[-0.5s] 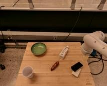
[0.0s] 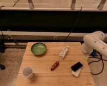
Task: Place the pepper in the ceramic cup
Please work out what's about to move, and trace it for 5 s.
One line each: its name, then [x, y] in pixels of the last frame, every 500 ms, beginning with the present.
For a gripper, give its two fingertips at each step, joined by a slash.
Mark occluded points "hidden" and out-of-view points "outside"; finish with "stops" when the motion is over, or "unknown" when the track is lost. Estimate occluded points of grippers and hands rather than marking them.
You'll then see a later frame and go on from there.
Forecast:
robot's right gripper: [83, 62]/[80, 50] [83, 62]/[80, 50] [83, 62]/[79, 50] [80, 63]/[76, 51] [77, 63]/[73, 51] [76, 64]/[71, 52] [74, 65]/[68, 53] [72, 65]/[66, 54] [70, 66]/[63, 55] [69, 66]/[62, 56] [68, 67]/[60, 57]

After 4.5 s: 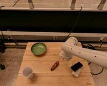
robot's right gripper: [69, 66]/[62, 56] [68, 67]/[60, 57] [67, 67]/[59, 58] [67, 67]/[58, 59] [66, 67]/[57, 59] [65, 68]/[56, 60] [65, 68]/[56, 61] [64, 68]/[55, 61] [64, 68]/[54, 62] [64, 69]/[54, 62] [63, 69]/[54, 62]

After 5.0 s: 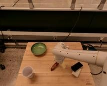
robot's right gripper: [63, 69]/[54, 62] [63, 69]/[53, 63] [63, 69]/[53, 63] [63, 69]/[53, 63] [63, 69]/[53, 63] [63, 69]/[53, 63] [63, 69]/[53, 64] [63, 69]/[53, 64] stops

